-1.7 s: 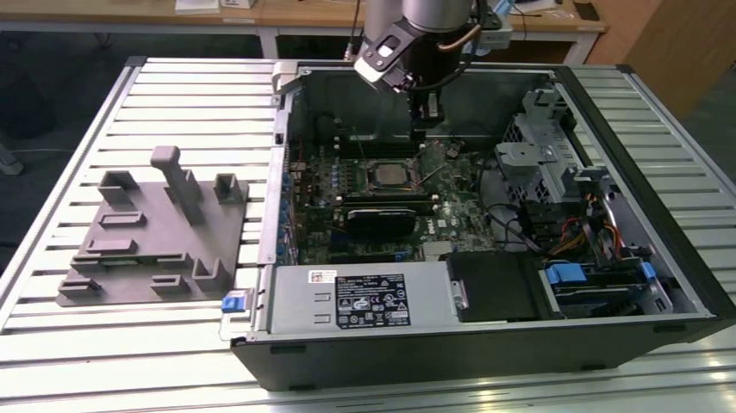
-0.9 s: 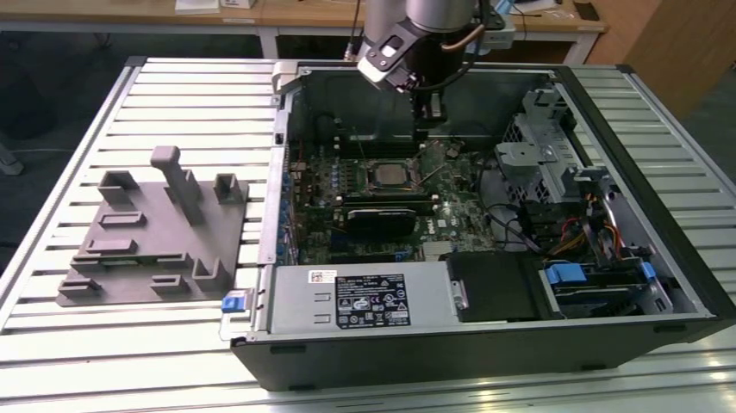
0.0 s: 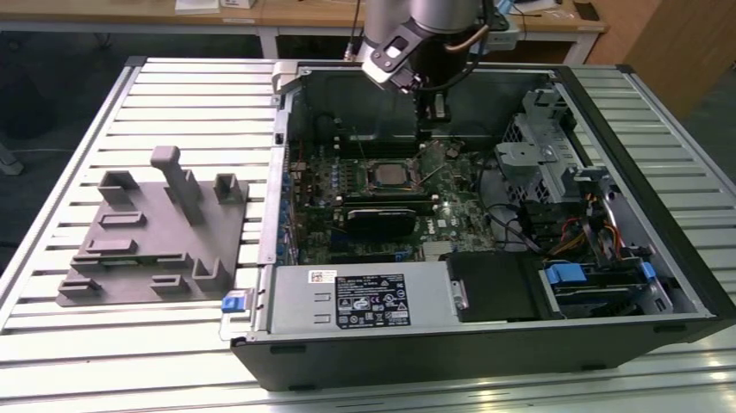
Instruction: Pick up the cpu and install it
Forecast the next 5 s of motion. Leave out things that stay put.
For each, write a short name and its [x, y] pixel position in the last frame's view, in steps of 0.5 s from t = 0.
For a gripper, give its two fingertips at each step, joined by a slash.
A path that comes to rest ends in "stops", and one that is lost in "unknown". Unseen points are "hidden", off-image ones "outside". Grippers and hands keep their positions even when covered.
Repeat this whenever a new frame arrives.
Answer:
gripper: [420, 146]/[420, 145] [423, 146]/[423, 146] [426, 148]/[426, 148] [431, 149]/[431, 149] [435, 149]/[435, 149] [437, 150]/[437, 149] [439, 150]/[439, 150] [441, 150]/[441, 150] [443, 151]/[443, 150] [445, 151]/[445, 151] [449, 152]/[449, 152]

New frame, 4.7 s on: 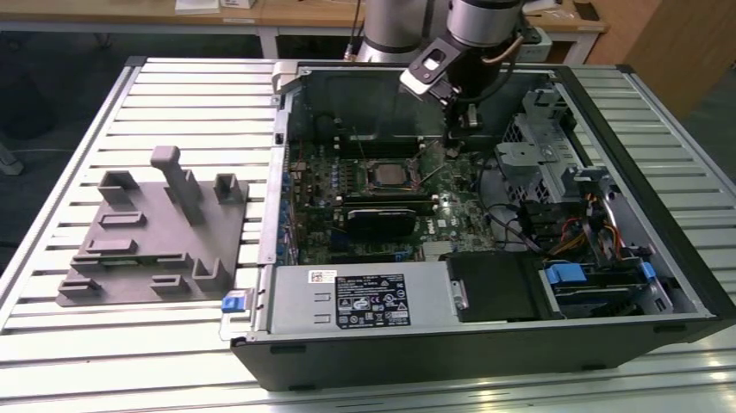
gripper: [447, 152]/[447, 151] [450, 153]/[450, 153] [451, 154]/[451, 154] [451, 157]/[451, 157] [450, 160]/[450, 160] [448, 160]/[448, 160] [445, 161]/[445, 160] [444, 161]/[444, 160] [443, 161]/[443, 161] [432, 161]/[432, 161] [431, 161]/[431, 161]

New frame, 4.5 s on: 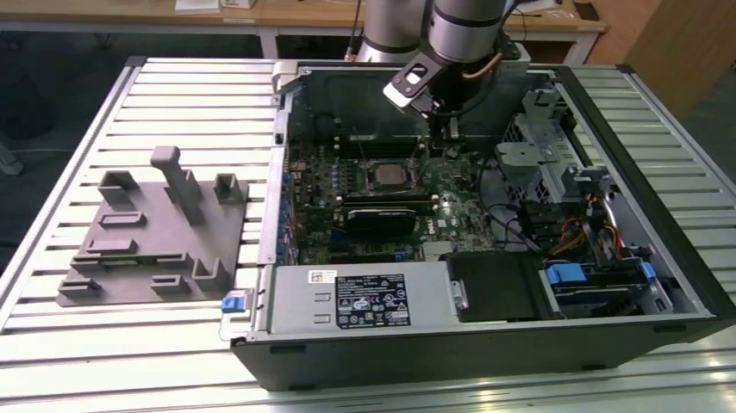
metal CPU socket retention frame: [417, 159] [417, 159] [416, 159] [416, 159] [415, 159] [415, 159] [415, 159] [413, 159] [409, 162] [403, 166] [396, 171]

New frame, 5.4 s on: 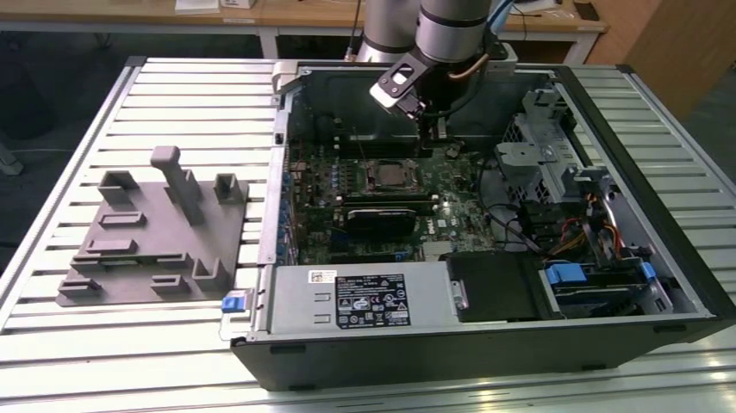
gripper: [422, 161]/[422, 161] [420, 162]/[420, 161] [413, 162]/[413, 162] [404, 164]/[404, 164] [399, 165]/[399, 165] [397, 166]/[397, 165] [395, 166]/[395, 165] [394, 166]/[394, 166] [391, 166]/[391, 166] [389, 167]/[389, 167] [385, 169]/[385, 168]

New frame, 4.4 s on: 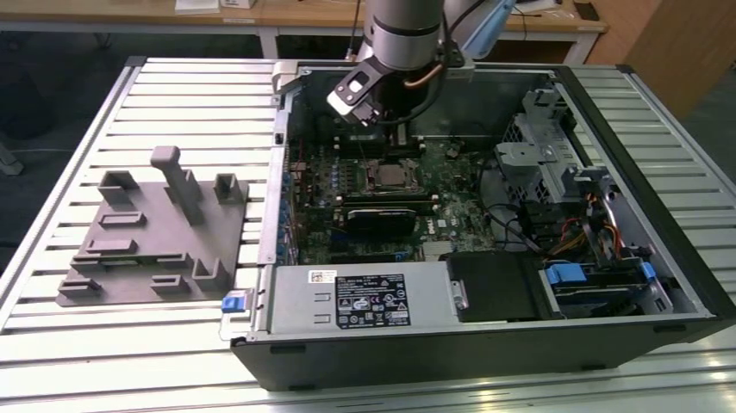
gripper: [389, 167]/[389, 166] [386, 168]/[386, 168] [382, 171]/[382, 170] [380, 174]/[380, 174] [380, 176]/[379, 176] [379, 178]/[379, 178] [379, 180]/[379, 180] [382, 180]/[382, 180] stops

